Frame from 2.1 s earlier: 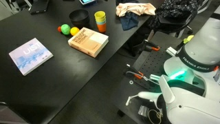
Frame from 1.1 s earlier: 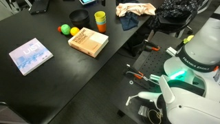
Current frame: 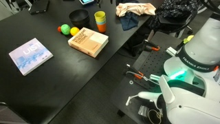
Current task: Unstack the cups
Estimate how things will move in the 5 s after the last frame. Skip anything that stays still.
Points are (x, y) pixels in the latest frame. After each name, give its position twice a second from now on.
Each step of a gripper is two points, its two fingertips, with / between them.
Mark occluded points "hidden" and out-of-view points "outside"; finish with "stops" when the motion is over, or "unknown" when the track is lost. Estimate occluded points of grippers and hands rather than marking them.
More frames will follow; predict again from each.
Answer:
yellow cup: (100, 18) (100, 18) (100, 18) (100, 18) (100, 18) (100, 18) (99, 17) (98, 12) (98, 9) (100, 7) (101, 5)
yellow cup: (101, 20) (101, 20) (101, 20) (101, 20) (101, 20) (101, 21) (100, 20) (99, 15) (99, 12) (101, 10) (102, 7)
gripper: (111, 4)/(100, 7) (108, 7)/(98, 11) (107, 8)/(97, 12) (108, 9)/(98, 14) (109, 13)/(101, 17) (106, 15)/(103, 17) (104, 15)/(103, 15) (103, 10)/(103, 10) (102, 3)/(101, 3) outside outside

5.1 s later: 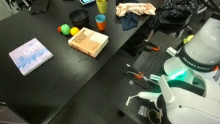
yellow cup: (101, 4) (103, 9) (105, 15) (106, 16) (106, 16) (106, 17) (105, 15) (104, 10) (103, 6) (104, 6) (109, 11)
yellow cup: (102, 7) (104, 12) (105, 18) (106, 19) (106, 19) (106, 19) (105, 18) stops
gripper: (107, 1)/(106, 1) (109, 9)/(109, 9) (110, 15)/(109, 15) (113, 15)/(107, 15) (115, 13)/(105, 14) (111, 15)/(107, 15) (110, 13)/(109, 13) (108, 8)/(108, 8) (108, 3)/(108, 3) (109, 0)/(109, 0) (114, 7)/(114, 7)

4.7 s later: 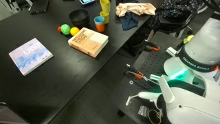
yellow cup: (105, 6) (111, 13) (114, 17) (115, 21) stops
blue cup: (99, 23) (99, 23) (99, 23) (99, 23) (99, 23) (99, 23) (99, 23) (99, 23) (99, 22) (99, 20) (98, 16)
gripper: (111, 2)/(110, 2) (117, 9)/(116, 9) (119, 14)/(118, 14) (121, 17)/(118, 17) (121, 11)/(112, 13) (111, 10)/(100, 10) (107, 15)/(96, 16) (108, 18)/(98, 19) (105, 19)/(101, 20) (103, 19)/(102, 19) (103, 14)/(102, 14)

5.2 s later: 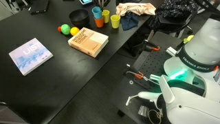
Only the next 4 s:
blue cup: (97, 13) (96, 7) (97, 8) (102, 17) (108, 24) stops
gripper: (102, 11)/(102, 11) (101, 4)/(100, 4) (103, 5)/(102, 5) (108, 15)/(107, 15) (112, 22)/(112, 22) (112, 21)/(111, 21) (113, 22)/(108, 22) (113, 18)/(103, 18) (110, 10)/(98, 12)

